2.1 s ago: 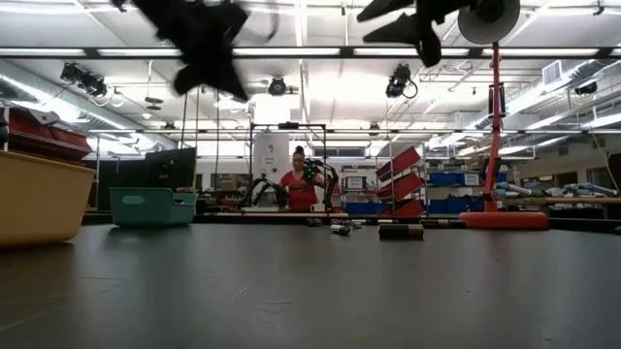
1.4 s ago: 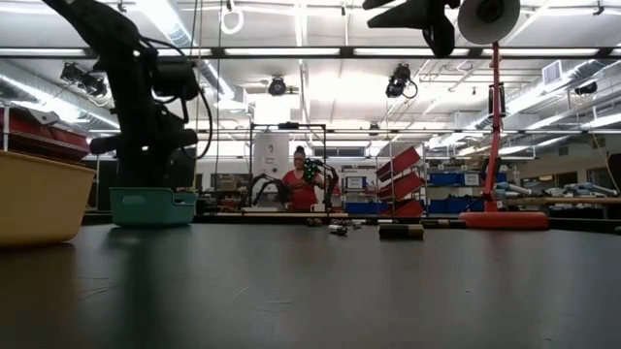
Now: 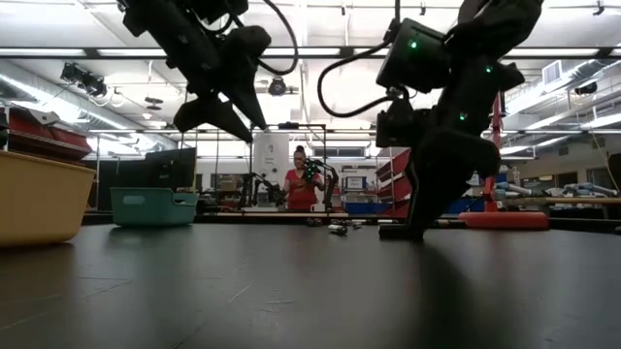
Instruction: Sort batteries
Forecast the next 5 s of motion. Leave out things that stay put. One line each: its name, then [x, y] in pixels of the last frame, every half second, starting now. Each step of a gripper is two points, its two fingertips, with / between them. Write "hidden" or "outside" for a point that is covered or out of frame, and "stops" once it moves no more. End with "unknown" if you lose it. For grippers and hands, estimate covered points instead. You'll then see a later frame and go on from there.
large black and copper battery: [401, 232] [382, 174] [352, 62] [338, 26] [331, 9] [330, 10] hidden hidden hidden hidden hidden
robot's left gripper: [252, 140]/[265, 127] [276, 101]/[281, 80] [320, 37]/[327, 14] [344, 26]/outside [347, 15]/[350, 2] [330, 23]/[331, 15] outside outside outside [149, 26]/outside [148, 23]/outside
robot's right gripper: [414, 237]/[411, 236] [399, 192]/[398, 193] [354, 57]/[355, 62] [339, 31]/[340, 36] [333, 8]/[335, 14] [343, 3]/[347, 34] [366, 51]/[371, 74] [376, 66]/[381, 88] [552, 150]/[543, 162] outside outside

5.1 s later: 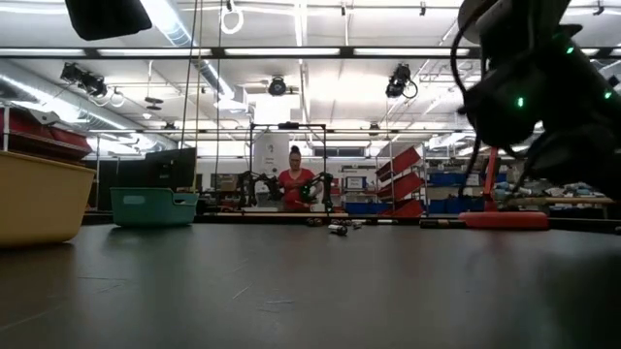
robot's left gripper: [146, 25]/outside [155, 27]/outside [157, 25]/outside [150, 22]/outside [145, 15]/outside [144, 10]/outside [144, 9]/outside [148, 4]/outside [149, 3]/outside outside outside

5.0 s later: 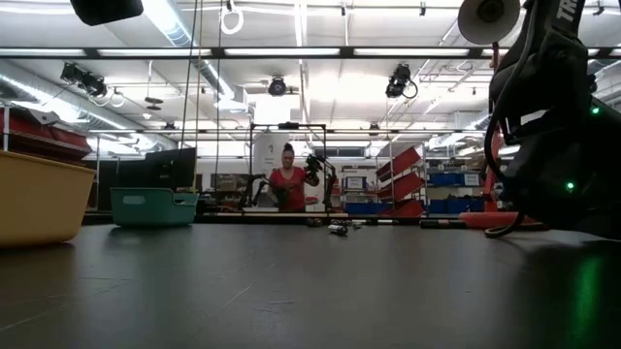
large black and copper battery: hidden hidden hidden hidden hidden [619, 238] [532, 240] [423, 239] [337, 237] [275, 235] [247, 234]
robot's left gripper: outside outside outside outside outside outside [204, 16]/outside [275, 120]/[299, 95] [292, 181]/[321, 170] [264, 203]/[292, 197] [226, 256]/[251, 252]
robot's right gripper: outside outside outside outside outside outside [585, 164]/[574, 175] [486, 123]/[488, 136] [472, 98]/[467, 105] [474, 88]/[469, 96] [469, 78]/[464, 87]

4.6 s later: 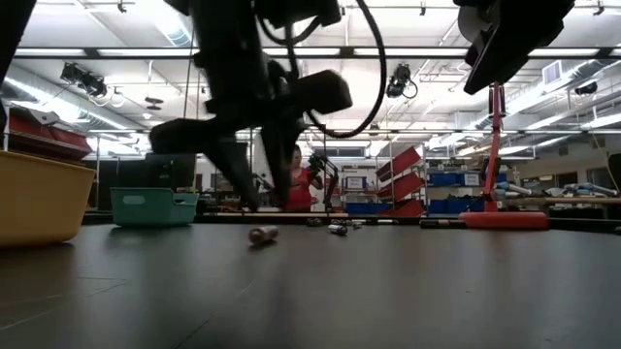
large black and copper battery: [263, 235] [244, 234] [247, 207] [119, 93] hidden hidden hidden hidden hidden hidden hidden
robot's left gripper: [255, 211]/[283, 205] [229, 257]/[240, 256] [236, 230]/[243, 229] [163, 78]/[170, 73] outside [195, 94]/[228, 74] [310, 170]/[331, 157] [314, 209]/[332, 199] [356, 183]/[366, 177] [356, 207]/[362, 202] [330, 231]/[335, 226]
robot's right gripper: [473, 85]/[468, 93] [469, 78]/[464, 87] [465, 80]/[461, 88] [462, 80]/[458, 87] [442, 49]/[437, 59] [437, 56]/[432, 64] [411, 98]/[412, 103] [413, 102]/[416, 108] [407, 104]/[409, 110] [411, 98]/[412, 104] [413, 94]/[415, 99]

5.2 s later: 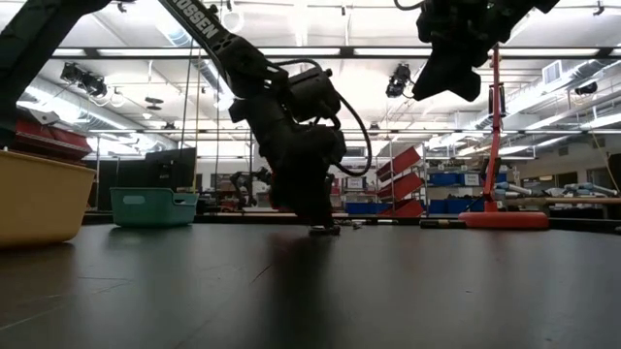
small black and silver battery: [324, 231] [331, 231] [334, 231] [332, 231] [337, 229] [348, 228] [355, 228] [348, 228] [359, 226] [364, 226] [365, 226]
robot's left gripper: [322, 233]/[328, 227] [311, 238]/[314, 240] [315, 245]/[315, 245] [309, 217]/[309, 217] [322, 179]/[323, 178] [343, 229]/[352, 229] [344, 233]/[349, 233] [337, 230]/[337, 230] [339, 171]/[339, 170] [339, 121]/[339, 120] [308, 128]/[309, 128]
robot's right gripper: [413, 94]/[415, 100] [413, 94]/[415, 100] [413, 96]/[415, 101] [413, 96]/[415, 101] [411, 99]/[413, 104] [412, 94]/[415, 100] [412, 94]/[414, 100] [412, 94]/[415, 100] [412, 95]/[415, 100] [398, 152]/[401, 156] [380, 194]/[380, 196]

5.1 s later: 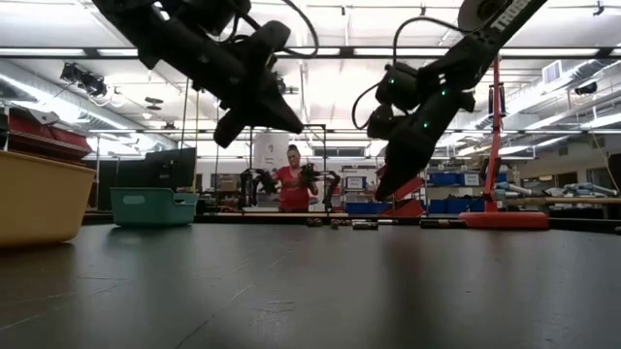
small black and silver battery: [365, 226] [365, 226] [365, 226] [367, 192] [358, 113] [339, 73] [339, 47] [333, 36] [337, 46] [334, 56] [333, 82]
robot's left gripper: [302, 129]/[303, 129] [300, 129]/[300, 128] [300, 129]/[300, 128] [298, 132]/[302, 126] [311, 110]/[320, 93] [321, 81]/[328, 63] [327, 71]/[334, 53] [344, 61]/[351, 43] [348, 54]/[349, 50] [345, 63]/[347, 59] [317, 104]/[319, 101]
robot's right gripper: [376, 198]/[377, 200] [363, 211]/[363, 211] [369, 238]/[369, 238] [365, 196]/[365, 196] [354, 108]/[354, 109] [334, 72]/[335, 74] [332, 44]/[332, 46] [324, 38]/[324, 40] [328, 45]/[329, 48] [331, 45]/[333, 56] [352, 49]/[355, 60]

